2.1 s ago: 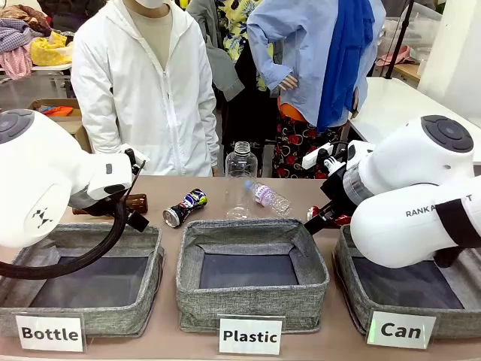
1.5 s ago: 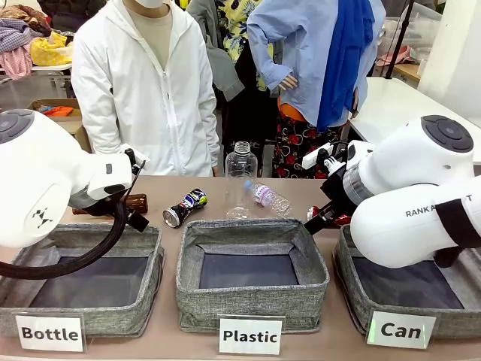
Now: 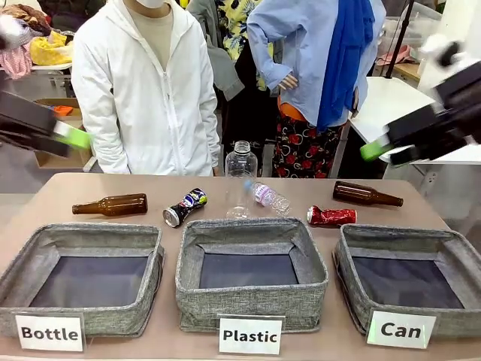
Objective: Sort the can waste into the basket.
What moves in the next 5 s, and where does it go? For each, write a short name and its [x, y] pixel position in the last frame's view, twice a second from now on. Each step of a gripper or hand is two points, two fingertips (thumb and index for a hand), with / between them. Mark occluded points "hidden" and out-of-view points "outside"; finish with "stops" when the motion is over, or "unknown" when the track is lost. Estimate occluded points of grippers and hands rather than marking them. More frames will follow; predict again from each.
dark brown glass bottle: [365, 195] [365, 195] [365, 195] [365, 195] [365, 195] [365, 195] [361, 192] [305, 161] [214, 142] [156, 175] [119, 230]
hand on the left: outside outside outside outside outside outside outside [191, 153]/[192, 160] [185, 140]/[185, 156] [160, 157]/[154, 179] [127, 200]/[111, 221]
hand on the right: [215, 174]/[216, 180] [214, 174]/[216, 180] [214, 174]/[216, 180] [216, 174]/[217, 180] [263, 167]/[270, 170] [320, 176]/[335, 176] [332, 186]/[358, 182] [282, 162]/[303, 153] [210, 139]/[220, 140] [181, 140]/[187, 148] [179, 146]/[183, 154]
robot's left gripper: [92, 147]/[75, 153] outside outside outside outside outside outside outside outside outside outside
robot's right gripper: [387, 164]/[363, 153] outside outside outside [433, 183]/[406, 168] [403, 181]/[368, 182] outside outside outside [400, 181]/[368, 180] [397, 185]/[364, 191]

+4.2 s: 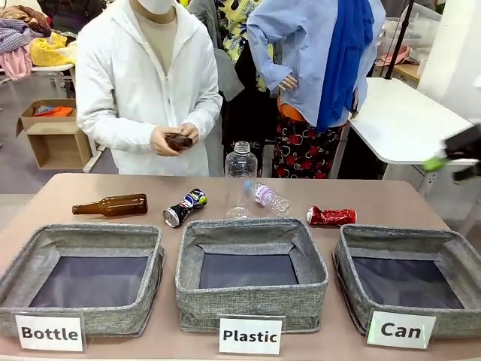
dark brown glass bottle: [178, 141] [141, 197] [104, 252] [81, 278] [69, 282] [69, 283] [73, 282] stops
crushed red can: [331, 217] [331, 217] [331, 217] [331, 217] [331, 217] [331, 217] [332, 217] [332, 217] [332, 217] [341, 198] [380, 174]
small plastic bottle with pink label: [268, 197] [268, 197] [268, 197] [268, 197] [268, 197] [268, 197] [268, 197] [268, 197] [268, 197] [263, 189] [283, 177]
hand on the left: [180, 131]/[180, 153] [147, 174]/[137, 195] [113, 217]/[94, 237] [142, 174]/[137, 186] [170, 133]/[175, 140] [168, 134]/[173, 141] [171, 135]/[175, 143] [177, 137]/[181, 145] [182, 138]/[187, 147] [187, 140]/[193, 149] [188, 141]/[193, 150]
hand on the right: [183, 136]/[189, 144] [180, 142]/[186, 150] [178, 149]/[182, 157] [190, 166]/[194, 172] [199, 175]/[203, 180] [200, 175]/[204, 180] [210, 176]/[216, 180] [227, 178]/[236, 180] [243, 180]/[256, 180] [244, 176]/[257, 174] [264, 168]/[274, 166]
robot's left gripper: outside outside outside outside outside [2, 218]/[14, 244] outside/[5, 239] stops
robot's right gripper: [454, 181]/[428, 166] [393, 186]/[360, 191] [393, 179]/[361, 185] [379, 179]/[352, 188] [333, 196]/[332, 215] [330, 199]/[339, 218] [327, 207]/[331, 225] [323, 216]/[324, 229] [324, 222]/[324, 227] [327, 213]/[327, 216] [360, 182]/[360, 182]

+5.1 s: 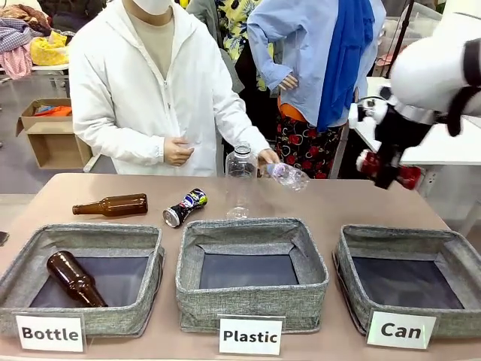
crushed red can: [389, 170] [424, 200] [433, 217] [408, 245] [389, 270] stops
small plastic bottle with pink label: [288, 175] [277, 228] [264, 260] [250, 273] [244, 270] stops
large clear plastic bottle: [240, 183] [240, 183] [240, 183] [240, 183] [240, 183] [240, 183] [240, 183] [242, 182] [243, 182] [234, 165] [228, 211]
hand on the left: [188, 141]/[193, 150] [181, 145]/[187, 153] [181, 145]/[187, 154] [182, 143]/[188, 152] [171, 145]/[178, 153] [169, 146]/[175, 154] [175, 142]/[181, 152] [207, 152]/[211, 169] [246, 166]/[247, 191] [240, 150]/[240, 178] [240, 194]/[228, 211]
hand on the right: [269, 166]/[279, 164] [279, 187]/[284, 196] [260, 183]/[265, 193] [230, 167]/[237, 171] outside outside outside outside outside outside outside
robot's left gripper: outside/[5, 239] outside/[5, 239] outside/[5, 239] outside/[5, 239] outside/[5, 239] outside/[5, 239] outside/[5, 239] outside/[5, 239] outside/[5, 239] [12, 202]/[17, 224] [48, 165]/[34, 183]
robot's right gripper: [371, 185]/[371, 185] [413, 222]/[413, 222] [413, 213]/[417, 235] [413, 214]/[417, 237] [412, 213]/[415, 236] [398, 193]/[393, 189] [405, 154]/[416, 123] [400, 166]/[406, 138] stops

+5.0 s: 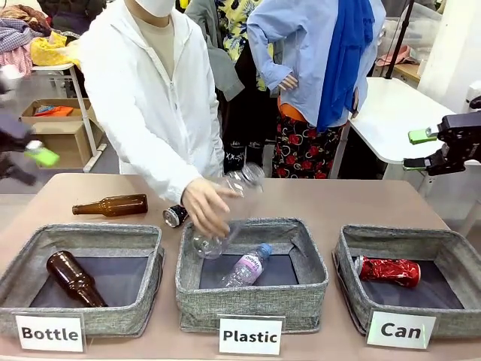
amber glass bottle: [113, 205] [113, 205] [113, 205] [113, 205] [113, 205] [113, 205] [113, 205] [113, 205] [108, 201] [110, 232] [113, 265]
small plastic bottle with pink label: [245, 271] [263, 275] [253, 284] stops
large clear plastic bottle: [228, 211] [247, 242] [253, 261] [253, 264] [253, 262] stops
hand on the left: [240, 194]/[228, 211] [239, 202]/[232, 221] [195, 148]/[196, 156] [176, 137]/[180, 143] [172, 137]/[176, 143] [167, 139]/[171, 146] [140, 173]/[136, 184] [123, 210]/[114, 217] [118, 192]/[110, 214] [121, 220]/[106, 246] [137, 228]/[120, 248]
robot's left gripper: [48, 165]/[34, 183] outside outside [65, 161]/[35, 177] [124, 172]/[90, 176] [128, 160]/[96, 164] [156, 153]/[129, 153] [32, 153]/[10, 166] outside outside outside

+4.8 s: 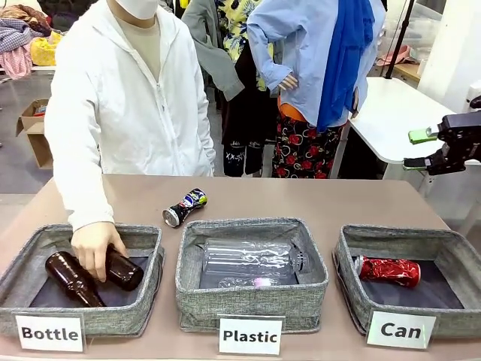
crushed black Pepsi can: [185, 208] [185, 208] [185, 208] [185, 208] [185, 208] [185, 208] [185, 208] [185, 208] [184, 208] [176, 191] [145, 176]
hand on the left: [126, 255]/[103, 280] [152, 187]/[146, 201] [172, 132]/[179, 138] [169, 133]/[175, 139] [172, 134]/[179, 139] [180, 133]/[185, 138] outside [183, 130]/[189, 137] stops
robot's left gripper: outside outside outside [113, 137]/[81, 139] [166, 172]/[146, 164] [194, 189]/[172, 184] [202, 202]/[179, 196] [199, 213]/[183, 207] [191, 213]/[185, 211] [189, 207]/[180, 203] [156, 177]/[148, 172]

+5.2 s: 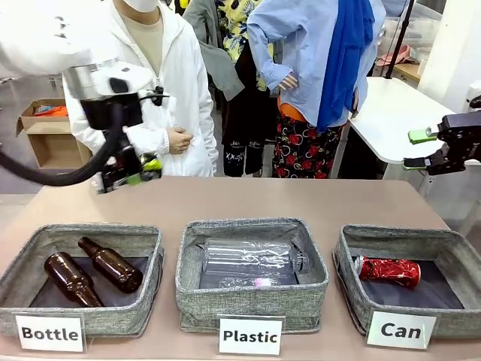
crushed red can: [388, 271] [388, 271] [388, 271] [388, 271] [388, 271] [388, 271] [399, 264] stops
crushed black Pepsi can: [128, 174] [103, 198] [148, 196] [295, 192] [350, 206] [404, 220] [389, 281] [418, 299] stops
robot's left gripper: [133, 189]/[129, 182] [108, 214]/[111, 203] [151, 207]/[153, 196] [325, 215]/[324, 202] [397, 216]/[397, 203] [405, 236]/[404, 220] [405, 241]/[405, 216] [407, 237]/[407, 206] [381, 215]/[367, 190] [276, 188]/[255, 176] [133, 177]/[125, 186]
robot's right gripper: [402, 165]/[408, 137] [402, 165]/[408, 137] [420, 177]/[416, 153] outside outside outside outside outside outside [410, 199]/[399, 189] [350, 187]/[355, 158]

